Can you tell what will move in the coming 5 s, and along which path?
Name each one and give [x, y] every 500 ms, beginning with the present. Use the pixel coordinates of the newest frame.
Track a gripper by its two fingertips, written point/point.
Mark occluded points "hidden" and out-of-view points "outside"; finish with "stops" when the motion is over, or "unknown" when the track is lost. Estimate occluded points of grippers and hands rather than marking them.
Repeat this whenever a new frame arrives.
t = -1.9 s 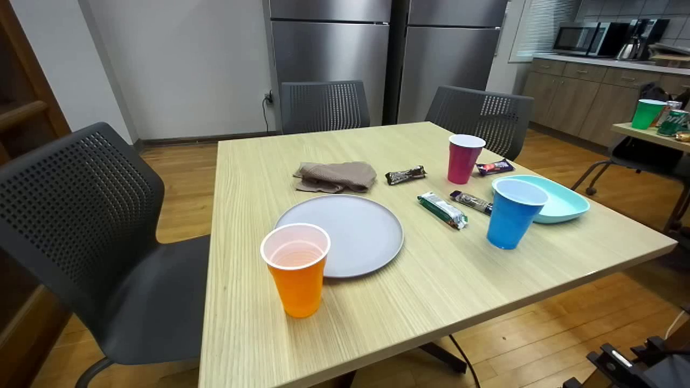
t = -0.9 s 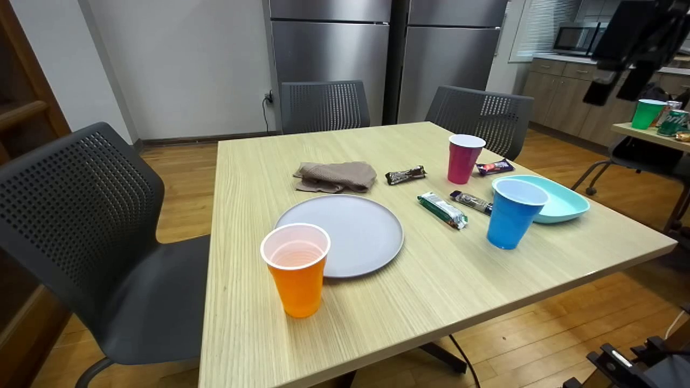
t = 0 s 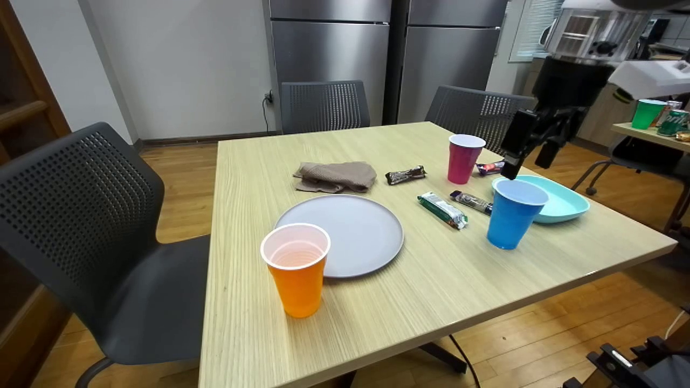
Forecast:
blue plastic cup: [516, 213] [516, 213] [516, 213] [516, 213] [516, 213] [514, 214] [512, 213] [508, 206] [491, 193] [457, 190] [423, 186]
gripper: [539, 165]/[511, 177] [517, 183]/[487, 194] [511, 195]/[480, 208] [510, 195]/[479, 208] [509, 196]/[479, 209] [501, 202]/[484, 211] [495, 205]/[494, 206] [499, 201]/[498, 202] [482, 179]/[481, 180] [444, 175]/[442, 176] [406, 176]/[405, 177]

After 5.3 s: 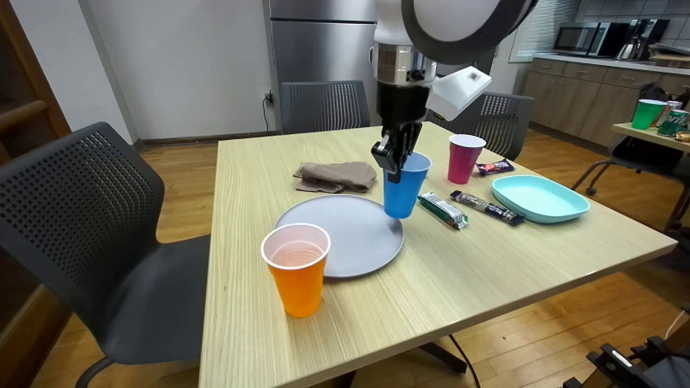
blue plastic cup: [405, 184] [391, 193] [385, 198] [383, 201] stops
gripper: [395, 180]/[394, 181] [380, 188]/[379, 189] [373, 200]/[372, 201] [375, 194]/[369, 206] [373, 165]/[361, 191] [365, 157]/[347, 181] [365, 158]/[346, 183] [358, 166]/[333, 191] [342, 180]/[311, 207] [339, 196]/[307, 225] [336, 217]/[301, 246]

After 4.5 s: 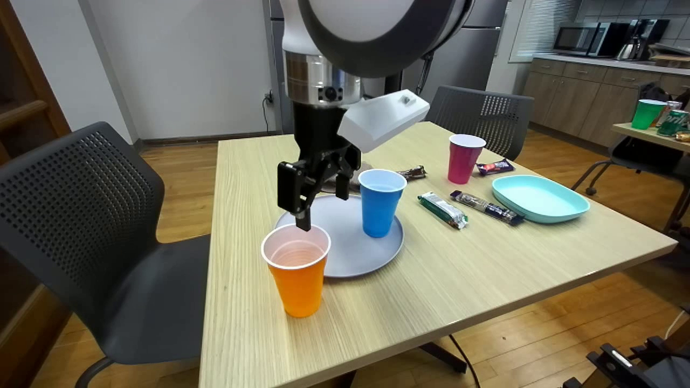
orange plastic cup: [296, 268] [296, 268] [296, 269] [285, 274] [266, 260] [260, 225] [266, 191] [277, 182] [287, 186] [295, 192] [303, 199]
gripper: [339, 197]/[306, 227] [336, 218]/[301, 247] [326, 233]/[306, 249] [303, 255]/[302, 256] [288, 246]/[287, 247] [280, 205]/[279, 206] [286, 173]/[285, 174] [294, 171]/[293, 171] [308, 174]/[307, 175] [317, 179]/[316, 180] [320, 187]/[319, 187]

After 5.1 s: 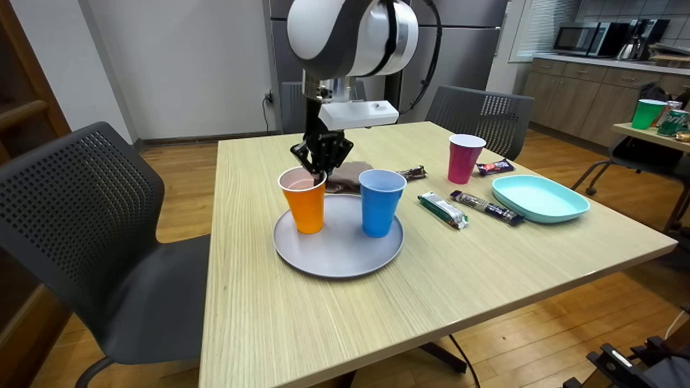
gripper: [322, 187]/[318, 188] [324, 171]/[301, 178] [324, 137]/[288, 146] [348, 115]/[314, 126] [348, 118]/[315, 129] [359, 118]/[327, 128] [387, 117]/[355, 124] [414, 129]/[382, 135] [438, 148]/[406, 154] [440, 174]/[409, 180] [450, 186]/[419, 191]

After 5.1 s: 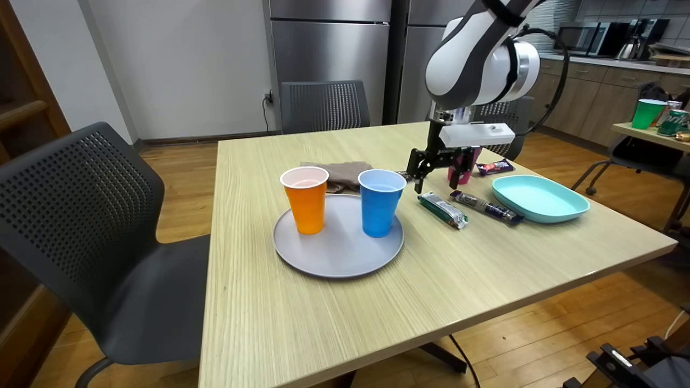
green and silver snack bar: [443, 210] [443, 210] [443, 210] [444, 211] [433, 199] [432, 176] [448, 166] [478, 162] [502, 162] [523, 164] [545, 165]
gripper: [451, 187]/[420, 193] [454, 200]/[424, 207] [455, 206]/[425, 213] [446, 209]/[430, 212] [435, 198]/[422, 201] [433, 174]/[420, 176] [449, 166]/[435, 168] [478, 161]/[464, 162] [501, 162]/[486, 162] [523, 163]/[507, 163] [549, 167]/[533, 167]

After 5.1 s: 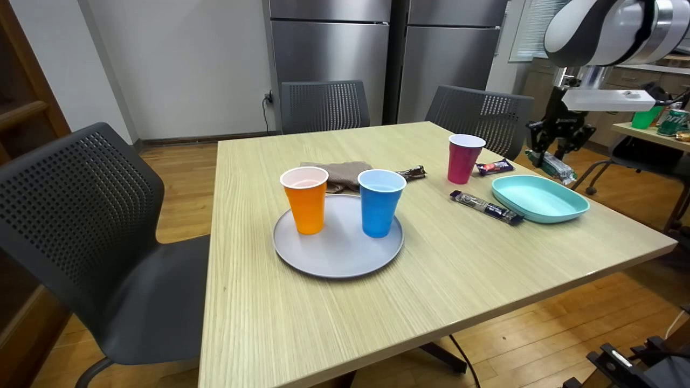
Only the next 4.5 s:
green and silver snack bar: [551, 166] [551, 176] [551, 190] [551, 196] stops
gripper: [554, 166]/[538, 167] [554, 174]/[538, 175] [561, 184]/[545, 184] [575, 177]/[541, 178] [561, 151]/[525, 151] [547, 138]/[512, 139] [547, 139]/[513, 140] [547, 141]/[512, 141] [544, 143]/[508, 141] [529, 151]/[495, 145]

